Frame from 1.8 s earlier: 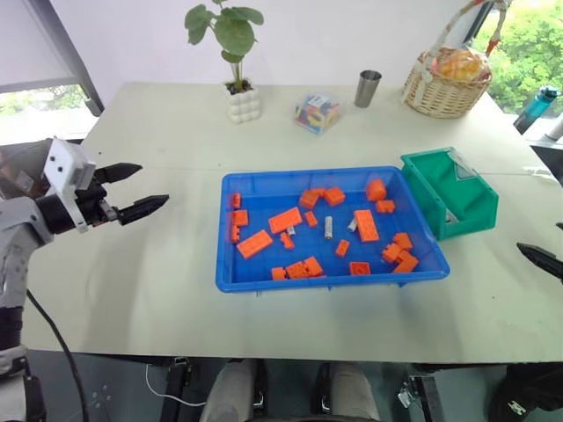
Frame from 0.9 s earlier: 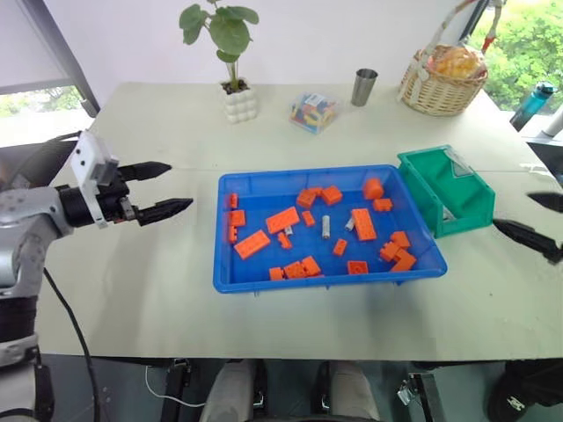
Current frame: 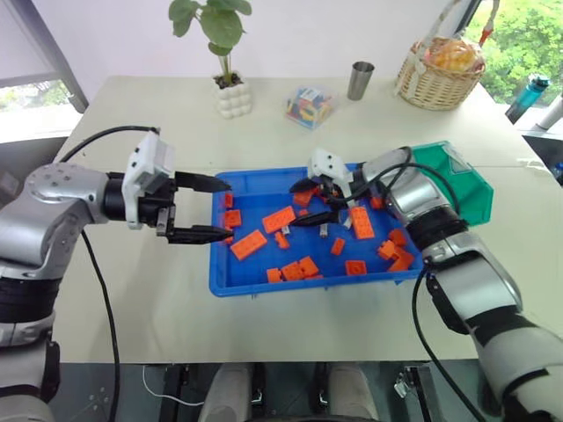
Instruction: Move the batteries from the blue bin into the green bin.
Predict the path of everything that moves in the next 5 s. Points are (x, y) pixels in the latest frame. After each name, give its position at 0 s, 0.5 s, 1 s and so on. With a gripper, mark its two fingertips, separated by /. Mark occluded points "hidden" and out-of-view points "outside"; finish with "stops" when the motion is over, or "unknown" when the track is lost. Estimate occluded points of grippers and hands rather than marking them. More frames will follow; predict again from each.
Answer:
gray battery: (282, 224) (282, 224) (282, 224) (279, 226) (277, 226) (277, 225) (278, 225) (278, 224) (278, 223) (308, 216) (381, 202)
long orange brick: (280, 219) (275, 222) (273, 224) (269, 224) (268, 224) (259, 229) (247, 235) (238, 240) (238, 240) (239, 240) (242, 239)
long orange brick: (249, 244) (248, 245) (248, 245) (245, 246) (244, 246) (243, 249) (242, 253) (241, 257) (241, 257) (242, 256) (245, 255)
small orange brick: (281, 240) (281, 240) (281, 240) (278, 241) (276, 241) (274, 239) stops
left gripper: (232, 187)/(234, 233) (229, 181)/(233, 228) (230, 176)/(235, 222) (231, 178)/(237, 225) (232, 182)/(237, 229) (233, 180)/(238, 227) (234, 177)/(239, 224) (235, 174)/(240, 222) (236, 177)/(241, 224) (237, 178)/(242, 225) (240, 178)/(246, 224)
right gripper: (289, 190)/(289, 223) (285, 198)/(284, 215) (274, 202)/(274, 210) (277, 195)/(279, 225) (272, 203)/(276, 236) (271, 202)/(275, 235) (272, 198)/(276, 232) (279, 199)/(281, 232) (275, 207)/(278, 235) (307, 200)/(306, 222) (389, 176)/(375, 189)

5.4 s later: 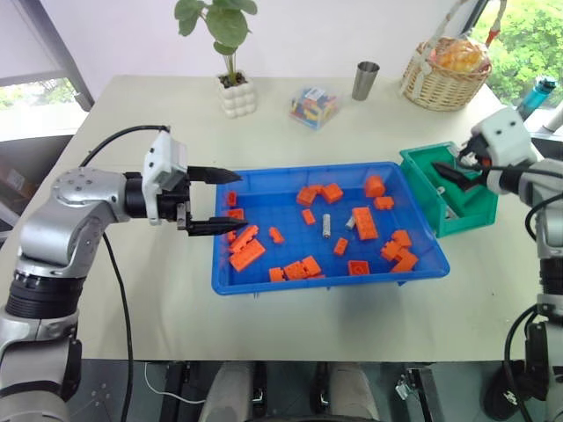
gray battery: (327, 226) (327, 226) (327, 226) (327, 226) (378, 180) (445, 141) hidden hidden hidden hidden (440, 181)
long orange brick: (366, 224) (366, 224) (366, 224) (366, 224) (366, 224) (365, 224) (365, 224) (367, 224) (368, 224) (369, 224) (351, 210)
left gripper: (243, 178)/(249, 222) (245, 178)/(252, 223) (245, 179)/(252, 225) (245, 179)/(252, 224) (246, 177)/(253, 223) (250, 176)/(256, 221) (253, 174)/(260, 220) (253, 176)/(260, 222) (254, 175)/(261, 221) (255, 172)/(262, 218) (256, 169)/(263, 215)
right gripper: (455, 156)/(431, 164) (360, 162)/(343, 199) (315, 203)/(313, 239) (320, 213)/(318, 241) (378, 170)/(364, 190) (456, 122)/(426, 136) (426, 152)/(401, 178) (382, 169)/(365, 204) (370, 188)/(357, 218) (372, 204)/(359, 225) (356, 201)/(340, 216)

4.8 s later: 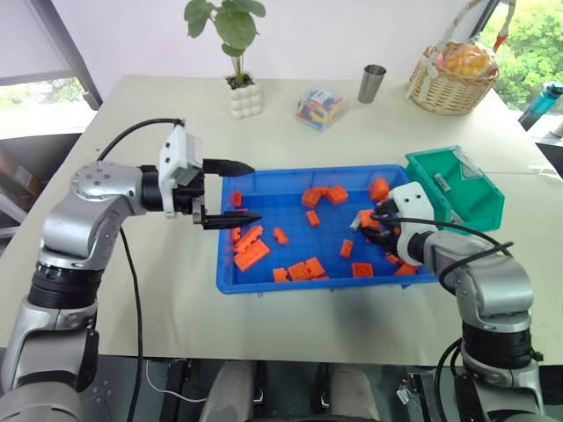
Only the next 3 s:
gray battery: (358, 221) (353, 220) (354, 220) (354, 219) (362, 218) (407, 215) (451, 213)
long orange brick: (370, 224) (322, 189) (269, 217) stops
left gripper: (255, 170)/(262, 216) (257, 168)/(264, 214) (256, 167)/(263, 213) (255, 165)/(263, 211) (255, 164)/(263, 210) (252, 162)/(261, 207) (250, 160)/(259, 205)
right gripper: (373, 214)/(361, 229) (330, 183)/(310, 196) (361, 181)/(341, 209) (362, 201)/(343, 225) (370, 203)/(350, 225) (419, 182)/(391, 202) (468, 161)/(432, 180)

